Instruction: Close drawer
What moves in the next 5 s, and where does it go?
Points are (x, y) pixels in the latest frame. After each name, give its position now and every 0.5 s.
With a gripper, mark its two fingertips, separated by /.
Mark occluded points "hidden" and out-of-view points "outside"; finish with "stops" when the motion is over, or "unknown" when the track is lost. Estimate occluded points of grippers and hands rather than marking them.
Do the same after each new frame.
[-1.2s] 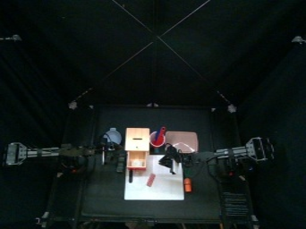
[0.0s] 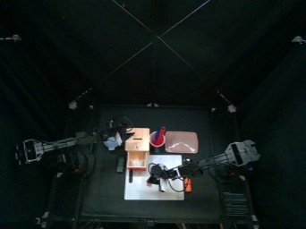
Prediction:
wooden drawer with red front: (137, 161) (137, 161) (137, 161) (137, 158) (137, 155) (137, 152) (137, 147) (137, 144) stops
robot's left gripper: (132, 126)/(136, 135) (134, 114)/(140, 121) (138, 116)/(142, 123) (139, 120)/(142, 127) (139, 120)/(142, 127) (137, 119)/(140, 125) (138, 118)/(141, 124) (142, 117)/(145, 123) (142, 117)/(145, 123) (139, 117)/(142, 124) (135, 130)/(137, 138)
robot's right gripper: (148, 183)/(148, 182) (144, 186)/(144, 185) (139, 188)/(139, 187) (136, 180)/(136, 179) (135, 171)/(135, 171) (134, 160)/(134, 159) (130, 154)/(131, 153) (128, 153)/(128, 153) (127, 152)/(127, 152) (133, 163)/(133, 162) (150, 167)/(150, 167)

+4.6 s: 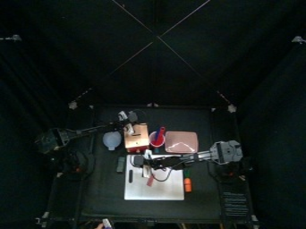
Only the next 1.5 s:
robot's left gripper: (137, 118)/(140, 124) (135, 134)/(136, 141) (132, 148)/(132, 155) (132, 149)/(132, 157)
robot's right gripper: (136, 165)/(136, 164) (152, 167)/(152, 167) (165, 167)/(165, 166) (169, 167)/(169, 166)

